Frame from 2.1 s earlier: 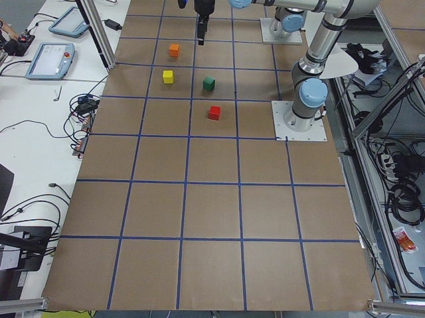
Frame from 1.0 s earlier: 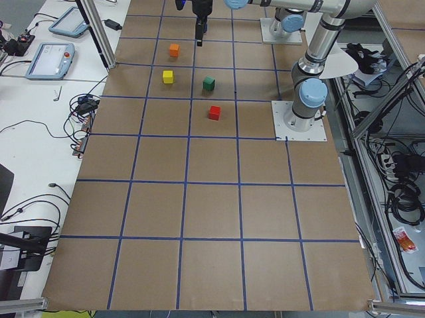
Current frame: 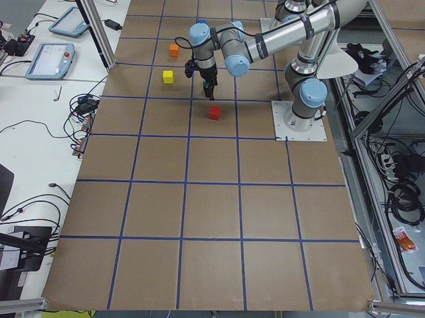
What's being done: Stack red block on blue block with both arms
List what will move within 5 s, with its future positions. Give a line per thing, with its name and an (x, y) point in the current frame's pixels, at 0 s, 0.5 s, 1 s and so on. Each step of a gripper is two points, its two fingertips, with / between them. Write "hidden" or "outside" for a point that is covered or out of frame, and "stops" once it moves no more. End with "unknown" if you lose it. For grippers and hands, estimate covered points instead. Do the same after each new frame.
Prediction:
red block: (214, 113) (214, 113) (213, 113) (211, 113) (197, 88) (194, 78) (194, 72) (193, 65) stops
robot's left gripper: (212, 97)/(215, 83) (211, 111)/(217, 99) (211, 117)/(217, 105) (206, 112)/(209, 105) (191, 83)/(193, 75) (191, 62)/(192, 55) (194, 63)/(195, 56) (190, 63)/(192, 51) (185, 63)/(188, 51) (192, 53)/(196, 41) (195, 43)/(199, 30)
robot's right gripper: outside outside outside outside outside outside outside outside (206, 2)/outside (196, 21)/(200, 13) (194, 45)/(197, 37)

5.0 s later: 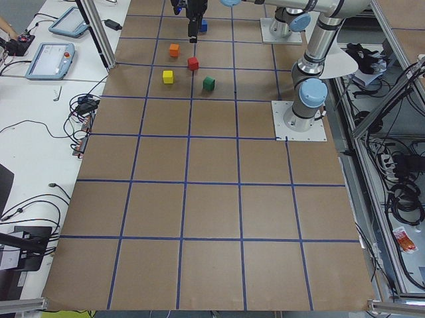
red block: (193, 64) (193, 64) (193, 64) (193, 64) (194, 56) (194, 43) (197, 32) (200, 22) (203, 12) stops
robot's right gripper: (194, 46)/(197, 38) (196, 57)/(196, 48) (197, 63)/(196, 54) (197, 67)/(195, 59) (197, 67)/(196, 62) (197, 53)/(196, 48) (198, 23)/(199, 17) (204, 14)/(204, 8) (208, 12)/(207, 7) (210, 16)/(208, 12) (209, 18)/(207, 13)

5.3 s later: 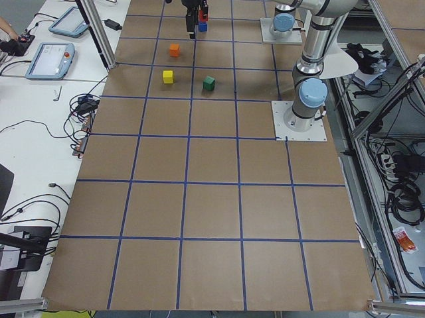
robot's right gripper: (208, 18)/(206, 13) (208, 19)/(206, 15) (208, 20)/(206, 15) (207, 19)/(205, 15) (206, 19)/(204, 15) (205, 20)/(204, 15) (206, 20)/(204, 15) (207, 20)/(205, 15) (207, 20)/(205, 12) (207, 7)/outside outside

